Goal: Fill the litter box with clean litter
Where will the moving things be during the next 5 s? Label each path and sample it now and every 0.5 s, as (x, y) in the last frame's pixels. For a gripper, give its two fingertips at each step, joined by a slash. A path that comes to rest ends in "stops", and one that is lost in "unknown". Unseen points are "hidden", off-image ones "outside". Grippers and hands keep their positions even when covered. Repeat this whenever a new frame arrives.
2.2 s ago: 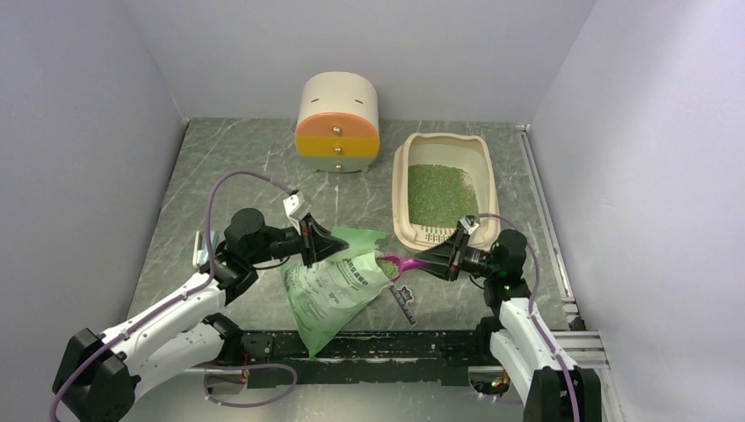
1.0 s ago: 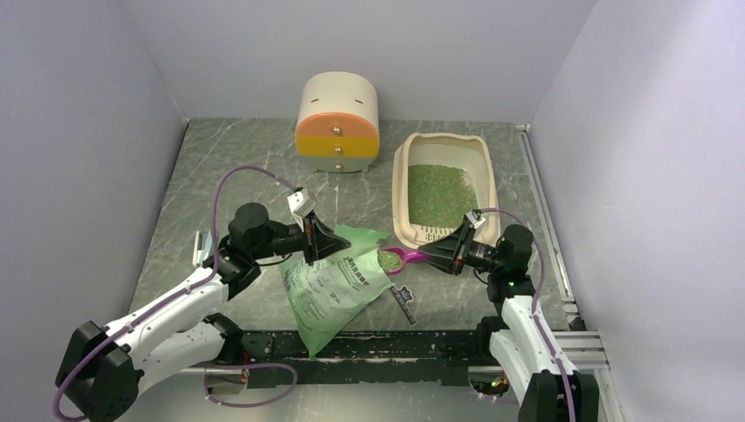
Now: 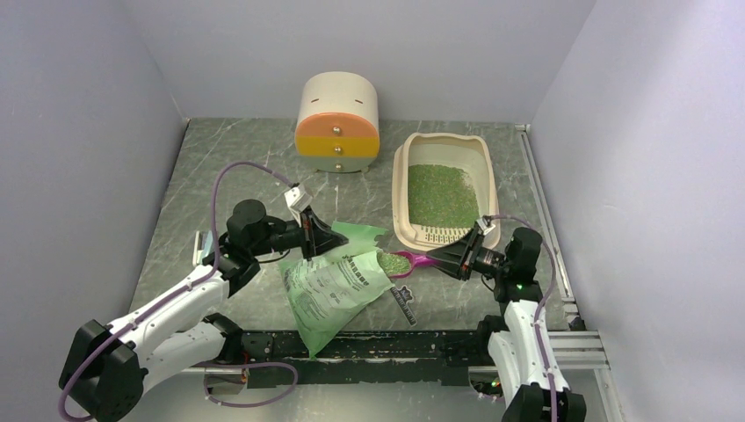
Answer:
magenta plastic scoop: (413, 262) (414, 255) (416, 247) (417, 242) (417, 246) (418, 244) (424, 233) (441, 210) (473, 177) stops
robot's right gripper: (427, 253)/(427, 258) (433, 247)/(432, 252) (437, 240)/(437, 244) (440, 234)/(440, 238) (439, 239)/(439, 244) (439, 238)/(439, 243) (447, 227)/(446, 232) (465, 206)/(464, 211) (495, 174)/(494, 179) (480, 158)/(481, 164) (493, 166)/(496, 172)

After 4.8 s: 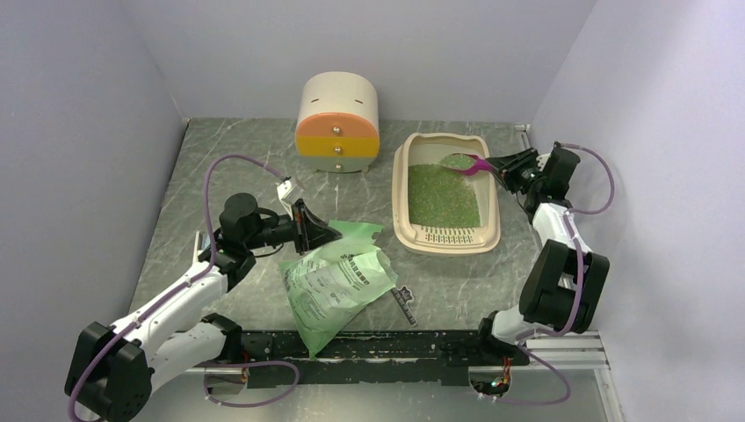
magenta plastic scoop: (475, 166) (478, 192) (481, 214) (501, 201) (494, 190) (537, 196) (528, 225) (509, 244) (506, 247) stops
robot's right gripper: (488, 161)/(490, 166) (494, 187)/(497, 193) (483, 211)/(487, 216) (511, 195)/(516, 200) (489, 181)/(496, 185) (544, 188)/(550, 195) (538, 213)/(542, 221) (517, 233)/(520, 246) (519, 228)/(532, 261) (467, 183)/(487, 196) (414, 253)/(427, 257)

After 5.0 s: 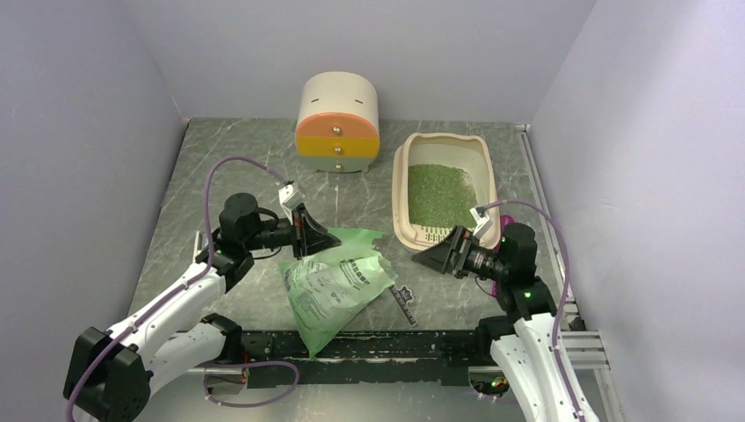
green litter bag: (335, 283) (334, 283) (330, 283) (329, 283) (317, 287) (310, 294) (301, 299) (296, 301) (309, 295) (314, 281) (312, 269)
robot's left gripper: (339, 240)/(339, 240) (339, 239)/(340, 240) (340, 238)/(340, 239) (340, 238)/(340, 239) (330, 227)/(337, 238) (310, 236)/(323, 247) (298, 241)/(298, 241) (276, 245)/(276, 245) (280, 255)/(281, 255) (288, 252)/(291, 252) (271, 237)/(280, 236)
robot's right gripper: (413, 256)/(426, 260) (375, 281)/(391, 285) (368, 267)/(387, 273) (367, 262)/(367, 262) (337, 262)/(337, 262) (314, 283)/(315, 283) (293, 286)/(293, 285) (277, 279)/(277, 279) (305, 295)/(321, 278) (322, 278)/(323, 278) (319, 235)/(319, 235)

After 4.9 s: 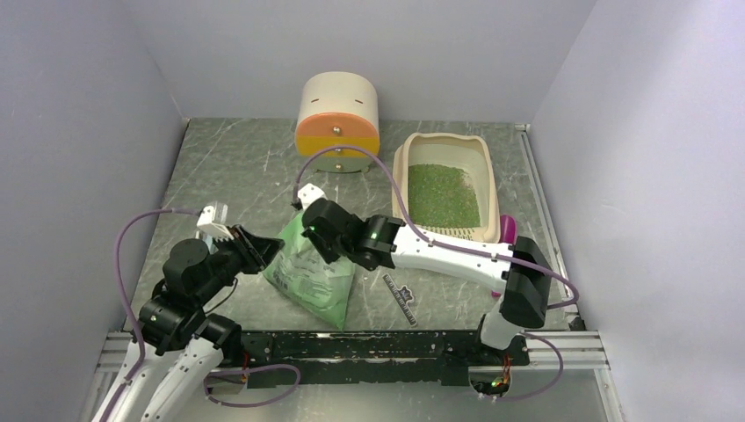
robot's left gripper: (277, 239)/(282, 239) (265, 230)/(289, 233) (287, 208)/(312, 222) (311, 219)/(311, 220) (311, 229)/(311, 229) (311, 229)/(311, 230) (310, 229)/(310, 230) (287, 230)/(287, 231) (271, 230)/(271, 230) (272, 234)/(272, 234) (268, 216)/(270, 226)
robot's right gripper: (320, 244)/(320, 243) (319, 225)/(319, 225) (320, 229)/(321, 228) (323, 227)/(324, 227) (352, 206)/(378, 196) (341, 230)/(358, 222) (333, 223)/(333, 223) (327, 269)/(327, 269) (341, 265)/(341, 265) (339, 262)/(346, 253) (341, 264)/(341, 264)

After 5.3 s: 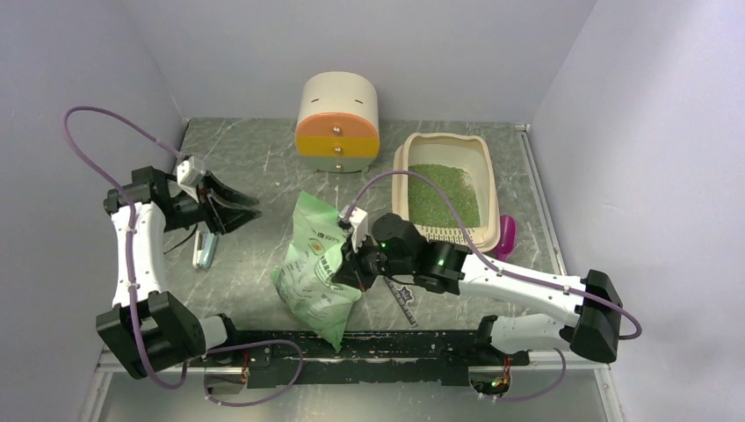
green litter bag: (317, 273) (312, 280) (310, 283) (309, 282) (309, 281) (309, 280) (309, 280) (308, 285) stops
robot's left gripper: (258, 200)/(261, 210) (175, 133)/(191, 151) (161, 134)/(183, 157) (196, 140)/(222, 178) (198, 166)/(229, 184) (288, 189)/(302, 215) (310, 213)/(318, 238) (319, 248)/(319, 249) stops
robot's right gripper: (332, 278)/(332, 278) (321, 283)/(321, 283) (318, 282)/(318, 282) (317, 281)/(318, 281) (319, 281)/(319, 281) (317, 284)/(318, 283) (319, 283)/(319, 283) (319, 283)/(319, 282) (332, 289)/(353, 266) (311, 300)/(332, 282) (323, 283)/(323, 283)

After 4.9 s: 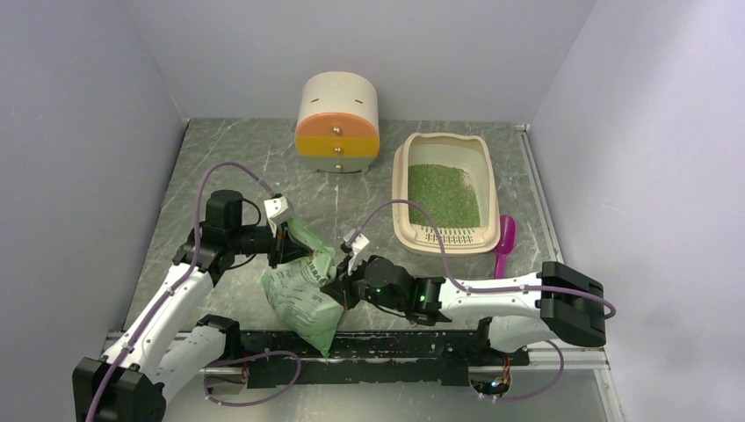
green litter bag: (304, 289) (317, 282) (329, 275) (331, 274) (331, 268) (329, 269) (329, 270) (331, 278) stops
robot's left gripper: (313, 251)/(313, 251) (315, 231)/(315, 232) (311, 252)/(311, 252) (306, 247)/(306, 248) (300, 239)/(310, 254) (316, 241)/(317, 243) (313, 252)/(313, 252) (302, 264)/(302, 265) (303, 258)/(305, 266) (299, 251)/(300, 252) (284, 244)/(285, 245)
robot's right gripper: (321, 286)/(322, 286) (336, 261)/(336, 261) (348, 285)/(356, 263) (364, 260)/(365, 260) (370, 258)/(370, 258) (368, 263)/(368, 263) (371, 270)/(371, 270) (377, 275)/(377, 275) stops

